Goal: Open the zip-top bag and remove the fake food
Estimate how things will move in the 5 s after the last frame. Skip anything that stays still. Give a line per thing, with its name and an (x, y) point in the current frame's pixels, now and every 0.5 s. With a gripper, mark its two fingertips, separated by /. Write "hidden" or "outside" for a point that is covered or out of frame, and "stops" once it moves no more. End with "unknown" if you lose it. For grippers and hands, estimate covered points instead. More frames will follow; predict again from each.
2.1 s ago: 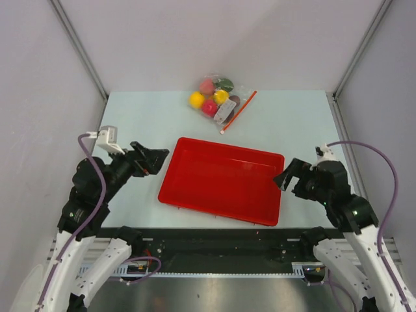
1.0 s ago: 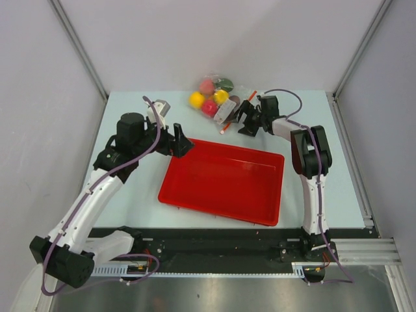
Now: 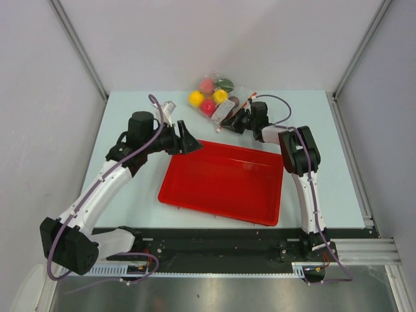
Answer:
pink fake peach: (207, 86) (207, 88) (207, 94) (207, 97) (207, 97) (207, 97) (207, 97) (207, 98) (208, 100) stops
dark green fake avocado: (224, 85) (223, 88) (224, 93) (224, 96) (224, 96) (224, 96) (224, 96) (224, 97) (227, 99) stops
robot's left gripper: (191, 145)/(202, 145) (202, 139)/(208, 136) (207, 124)/(211, 117) (211, 114)/(213, 107) (212, 110)/(212, 110) (212, 110)/(212, 110) (212, 111)/(212, 111) (213, 112)/(213, 112) (213, 115)/(213, 115) (208, 113)/(208, 113) (206, 114)/(206, 114)
robot's right gripper: (221, 125)/(221, 125) (218, 116)/(218, 116) (216, 113)/(216, 113) (216, 111)/(216, 111) (216, 110)/(216, 116) (211, 114)/(212, 120) (211, 117)/(211, 120) (214, 117)/(214, 117) (227, 113)/(227, 113) (257, 104)/(257, 104) (261, 99)/(262, 110)

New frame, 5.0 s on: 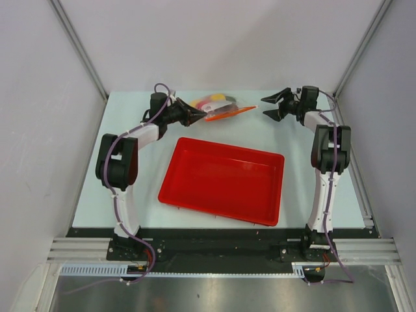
clear zip-top bag with orange zipper: (220, 107) (219, 107) (219, 107) (219, 108) (218, 109) (217, 109) (219, 109) (223, 112) (225, 114) (224, 116) (221, 119)
large dark maroon fake fruit: (224, 110) (225, 111) (225, 111) (225, 111) (223, 112) (222, 112) (223, 113) (227, 117) (231, 119) (235, 120) (236, 122)
small purple-brown fake fruit: (231, 107) (232, 108) (232, 108) (232, 108) (231, 108) (230, 109) hidden (236, 114) (238, 116) (239, 116) hidden
red fake apple: (203, 108) (205, 108) (205, 108) (205, 109) (205, 112) (205, 114) (207, 115) (210, 118) (211, 120) (213, 122) (213, 124)
yellow fake lemon: (196, 106) (198, 106) (198, 106) (198, 107) hidden hidden hidden hidden hidden (203, 121) (201, 123)
robot's left gripper: (206, 114)/(206, 114) (210, 114)/(210, 114) (211, 114)/(211, 114) (212, 118)/(212, 118) (207, 108)/(219, 102) (222, 103)/(237, 107) (219, 103)/(224, 104) (225, 105)/(225, 105) (233, 106)/(233, 106) (237, 107)/(237, 107) (240, 107)/(240, 107)
robot's right gripper: (261, 100)/(263, 111) (234, 113)/(235, 117) (238, 113)/(240, 118) (239, 110)/(239, 111) (235, 111)/(235, 111) (235, 107)/(235, 107) (235, 109)/(235, 109) (244, 122)/(245, 123) (244, 114)/(251, 119) (235, 120)/(244, 126) (228, 121)/(240, 130)

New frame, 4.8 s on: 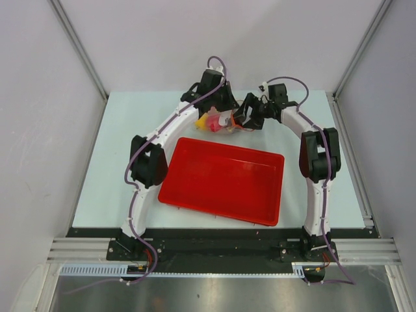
large dark maroon fake fruit: (237, 121) (235, 122) (240, 115) (245, 108) (241, 151) (227, 191) (220, 201) (225, 203) stops
red fake apple: (214, 123) (212, 125) (213, 126) (214, 127) (214, 127) (214, 127) (214, 127) (213, 128) (213, 128) (213, 128) (218, 130)
yellow fake lemon: (202, 122) (199, 124) (200, 125) (200, 126) (200, 126) (200, 126) (200, 126) (198, 126) stops
robot's left gripper: (239, 107)/(239, 107) (237, 109)/(237, 109) (238, 112)/(238, 112) (231, 109)/(231, 109) (230, 110)/(230, 110) (230, 109)/(230, 109) (230, 108)/(230, 108) (230, 112)/(230, 112) (230, 113)/(230, 113) (231, 113)/(231, 113) (234, 111)/(234, 111)
robot's right gripper: (232, 118)/(242, 126) (225, 123)/(237, 132) (230, 125)/(238, 131) (243, 105)/(252, 112) (242, 141)/(254, 144) (225, 188)/(238, 188) (212, 195)/(232, 195) (252, 136)/(263, 144) (245, 118)/(248, 121) (236, 113)/(242, 118) (231, 117)/(240, 123)

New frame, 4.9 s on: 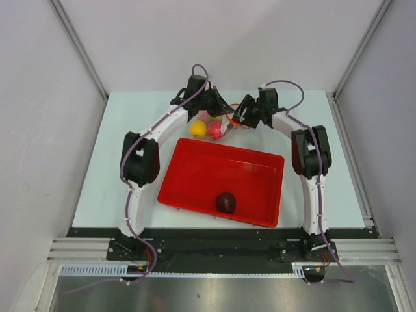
small purple-brown fake fruit: (237, 120) (239, 122) (239, 121) (245, 119) (245, 151) (245, 191) (245, 207) (244, 212) stops
red fake apple: (216, 130) (226, 131) (225, 130) (230, 124) (232, 120) (233, 120) (233, 120) (234, 120) (237, 120) stops
yellow fake lemon: (198, 129) (197, 131) (196, 131) (196, 130) (196, 131) (197, 131) (197, 131) (198, 132) (204, 135) stops
pink fake peach: (203, 118) (203, 120) (203, 120) (202, 120) (202, 119) (202, 119) (202, 119) (203, 119) (208, 123) (210, 124) (206, 123)
orange fake fruit: hidden (212, 129) (211, 129) (211, 129) (211, 130) (212, 130) (213, 131) (214, 131) (218, 133) stops
robot's left gripper: (233, 111)/(233, 111) (235, 114)/(235, 114) (234, 114)/(234, 114) (230, 118)/(230, 118) (232, 112)/(232, 112) (234, 109)/(234, 109) (234, 109)/(234, 109) (234, 109)/(234, 109) (235, 106)/(235, 106) stops
robot's right gripper: (232, 116)/(241, 123) (228, 119)/(237, 126) (231, 120)/(239, 125) (239, 111)/(248, 116) (240, 146)/(251, 149) (238, 191)/(250, 192) (240, 206)/(260, 208) (243, 152)/(258, 159) (238, 110)/(248, 116) (235, 117)/(246, 122) (230, 121)/(242, 126)

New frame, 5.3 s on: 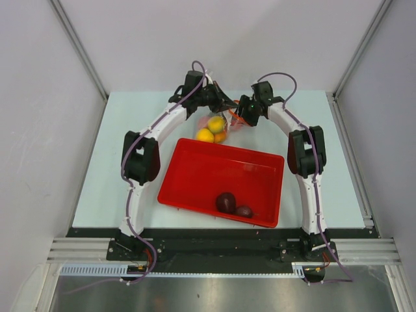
red fake apple: (237, 122) (242, 119) (251, 137) (256, 179) (263, 209) stops
robot's left gripper: (236, 105)/(236, 105) (231, 101)/(231, 101) (230, 104)/(230, 104) (229, 105)/(229, 105) (229, 107)/(229, 107) (229, 105)/(229, 105) (229, 105)/(229, 105) (229, 102)/(229, 102) (231, 94)/(231, 94) (232, 99)/(232, 99) (231, 104)/(231, 104)
robot's right gripper: (233, 120)/(242, 124) (238, 108)/(249, 112) (251, 120)/(264, 123) (249, 183)/(262, 182) (258, 211)/(271, 210) (250, 187)/(272, 187) (249, 115)/(263, 120) (232, 108)/(235, 110) (218, 113)/(227, 119) (214, 122)/(224, 131) (218, 124)/(225, 129)

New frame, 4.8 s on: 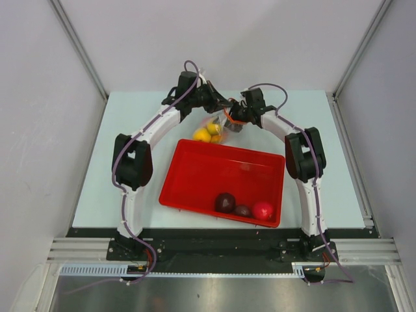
yellow-green fake apple: (214, 127) (229, 119) (244, 140) (256, 171) (263, 192) stops
dark green fake avocado: (222, 120) (224, 120) (226, 120) (227, 120) (227, 120) (227, 120) (227, 120) (227, 120) (227, 124) (229, 127) (233, 120)
robot's left gripper: (232, 105)/(232, 105) (228, 103)/(228, 103) (227, 108)/(227, 108) (227, 109)/(227, 109) (226, 111)/(226, 111) (227, 111)/(227, 111) (227, 110)/(227, 110) (227, 107)/(227, 107) (230, 106)/(230, 106) (233, 110)/(233, 110) (227, 108)/(227, 108)
robot's right gripper: (215, 123)/(222, 129) (227, 118)/(236, 122) (245, 130)/(257, 130) (258, 179)/(270, 178) (253, 191)/(273, 187) (252, 161)/(274, 162) (237, 108)/(247, 111) (228, 117)/(234, 120) (219, 129)/(228, 135) (217, 131)/(226, 139) (222, 125)/(229, 129)

